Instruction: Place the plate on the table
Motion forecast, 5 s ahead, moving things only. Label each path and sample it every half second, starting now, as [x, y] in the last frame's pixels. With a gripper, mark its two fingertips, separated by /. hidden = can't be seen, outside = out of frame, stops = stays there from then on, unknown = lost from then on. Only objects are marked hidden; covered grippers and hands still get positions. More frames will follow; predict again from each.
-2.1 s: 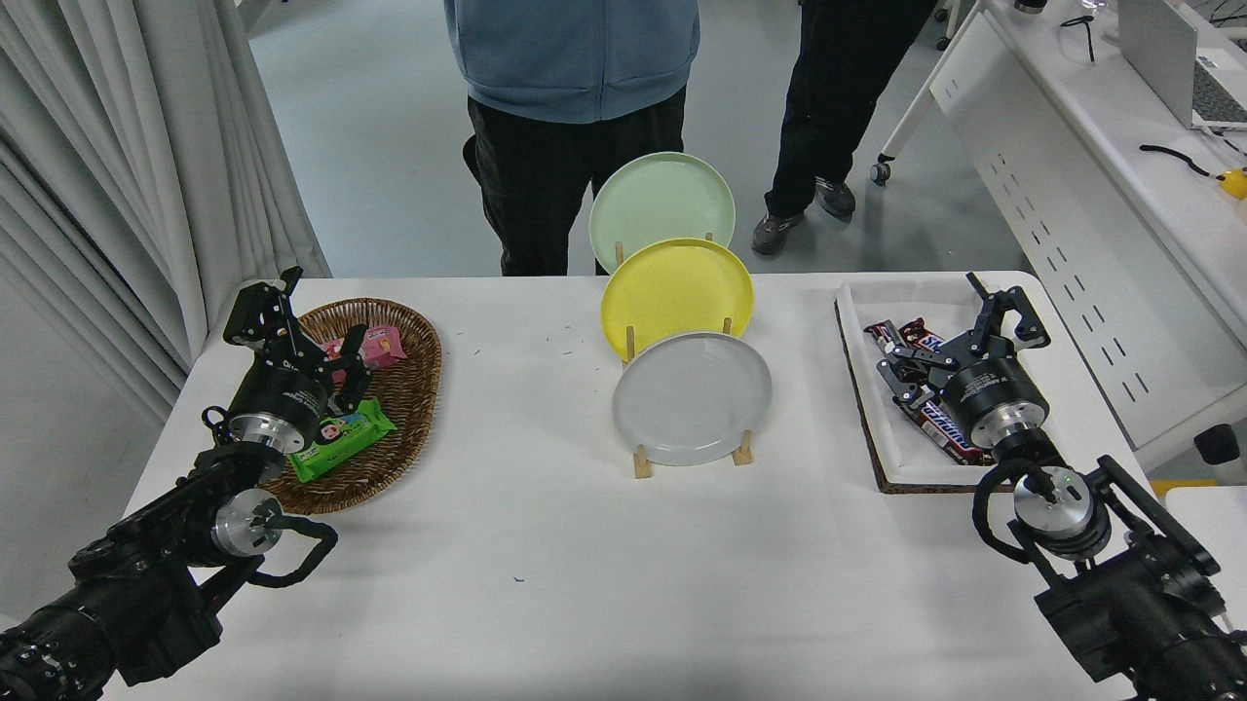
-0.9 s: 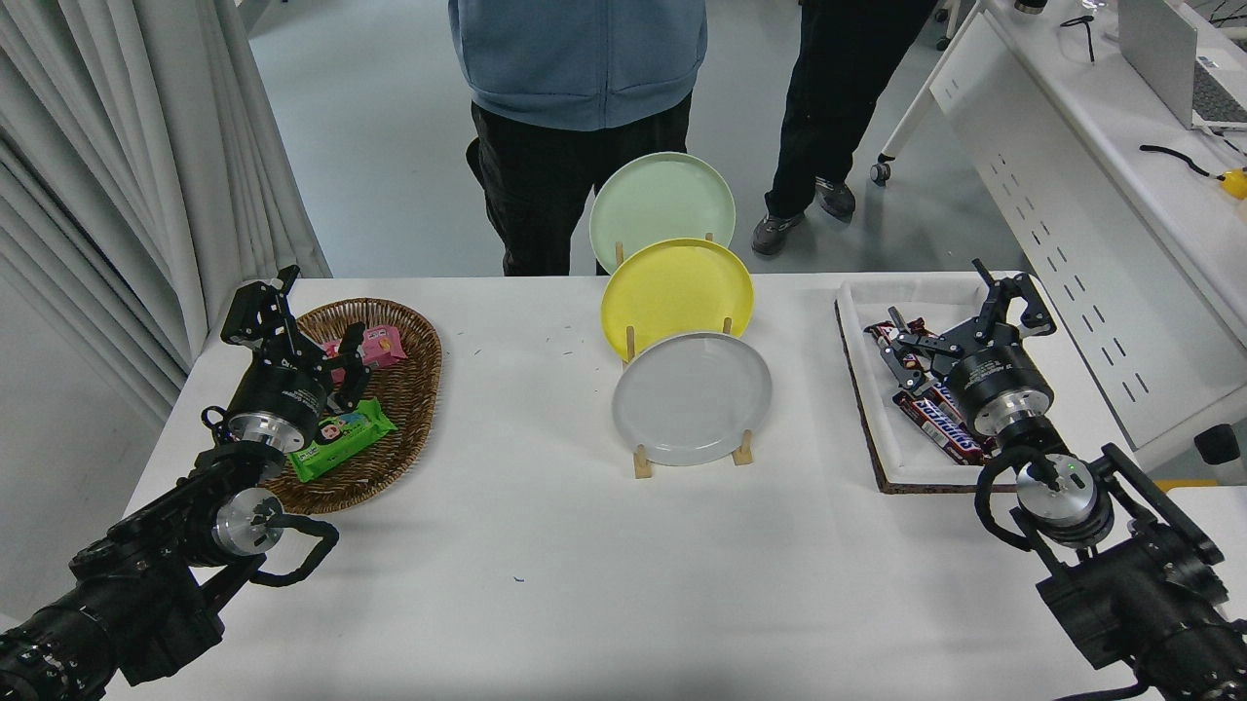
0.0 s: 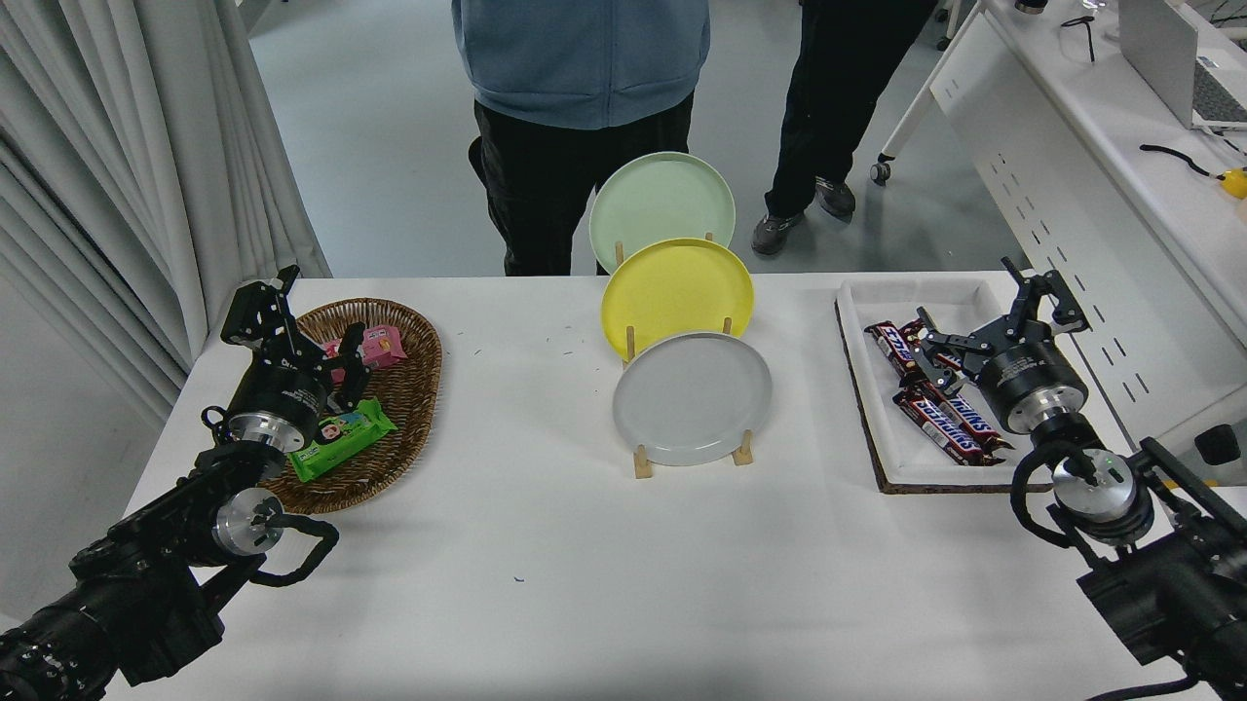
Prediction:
right gripper: [1005, 259]/[920, 308] [986, 244]/[925, 315] [950, 198]/[918, 283] [921, 203]/[907, 290] [897, 208]/[900, 294] [856, 222]/[860, 310] [797, 245]/[795, 340] [745, 260]/[741, 353] [709, 273]/[705, 364] [693, 273]/[689, 362] [699, 265]/[694, 353]

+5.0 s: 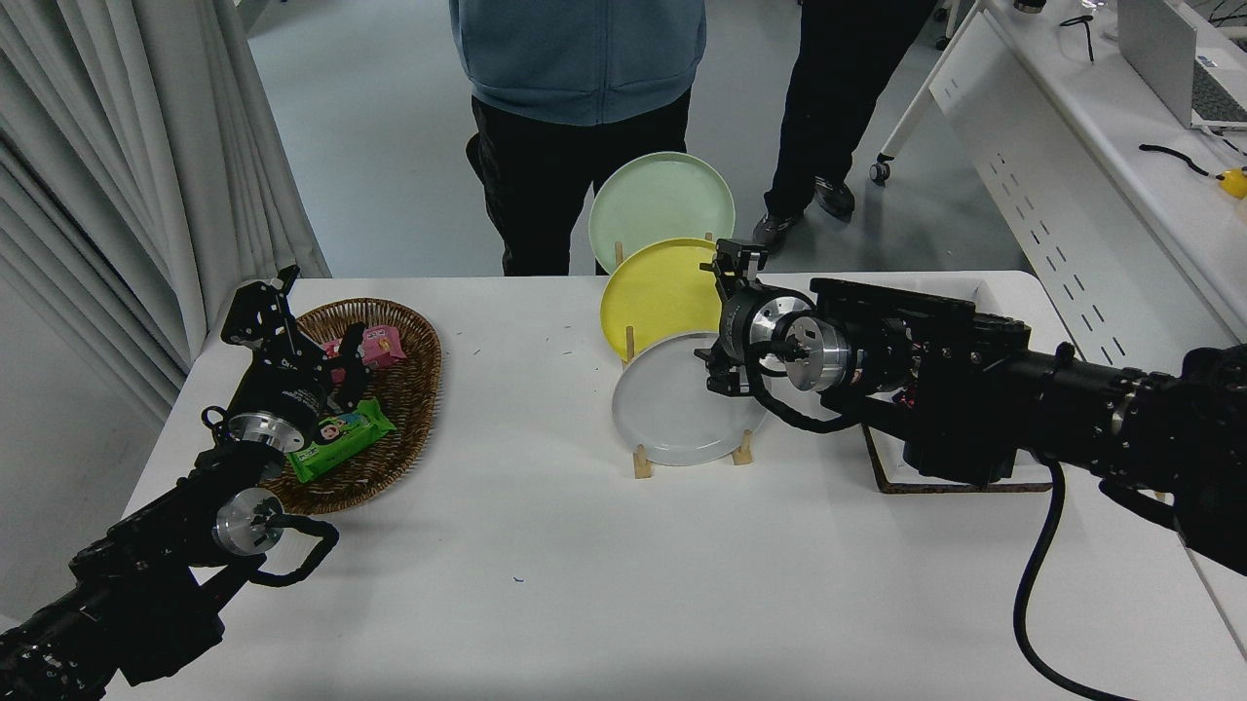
right gripper: [699, 265]/[694, 352] [698, 280]/[692, 356] [692, 290]/[687, 360] [696, 290]/[690, 350] [698, 300]/[694, 347] [694, 317]/[692, 354] [694, 319]/[690, 353] [695, 321]/[693, 348] [697, 323]/[695, 340] [698, 325]/[696, 336] [697, 310]/[695, 318]

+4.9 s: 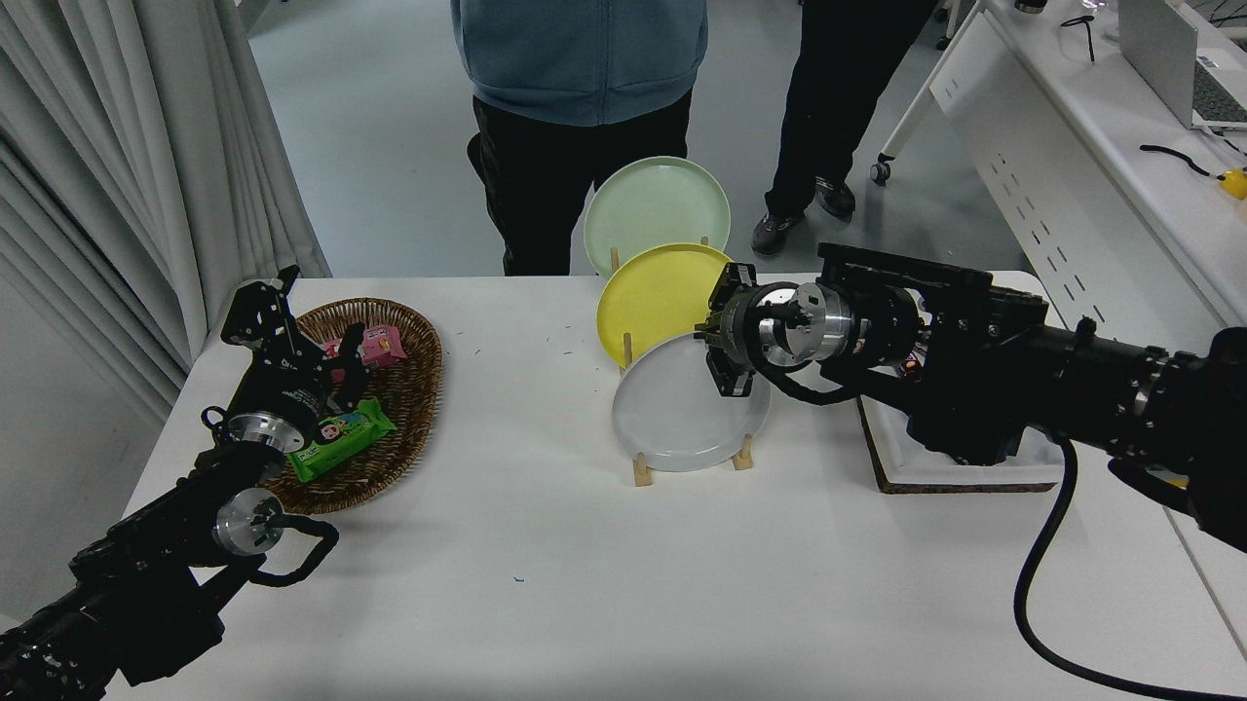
grey plate: [692, 403] [690, 328] [680, 245] [672, 245] [630, 304] [547, 415] [519, 480] [528, 529] [568, 569] [599, 577] [605, 584]
right gripper: [696, 327]/[694, 335] [701, 242]/[699, 250] [698, 148]/[694, 158] [692, 145]/[688, 155] [654, 203]/[650, 213] [587, 315]/[581, 325] [567, 385]/[560, 395] [578, 435]/[570, 444] [614, 481]/[607, 491] [646, 496]/[640, 505] [652, 504]/[646, 514]

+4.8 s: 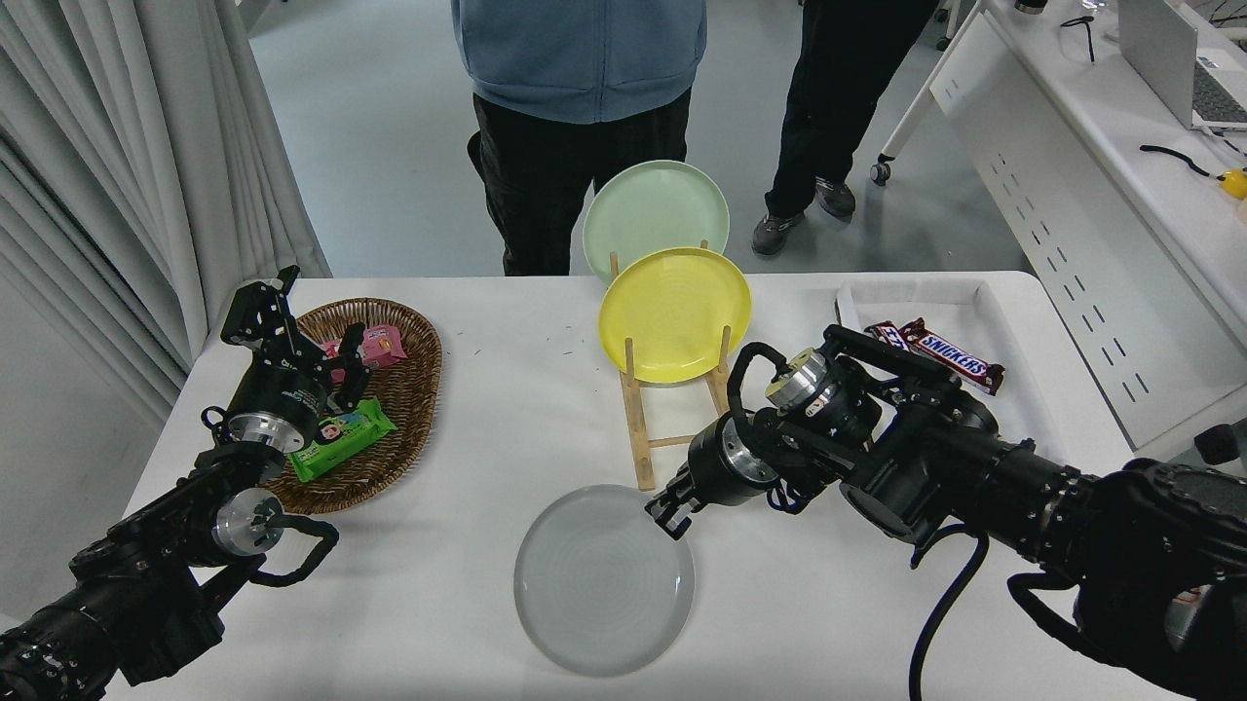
right gripper: [651, 500]/[645, 510] [655, 510]/[649, 520] [658, 510]/[652, 520] [668, 502]/[662, 511] [676, 485]/[655, 517] [640, 469]/[607, 545] [646, 316]/[613, 401] [692, 149]/[647, 241] [815, 40]/[746, 131] [947, 121]/[865, 192] [1001, 267]/[917, 320]

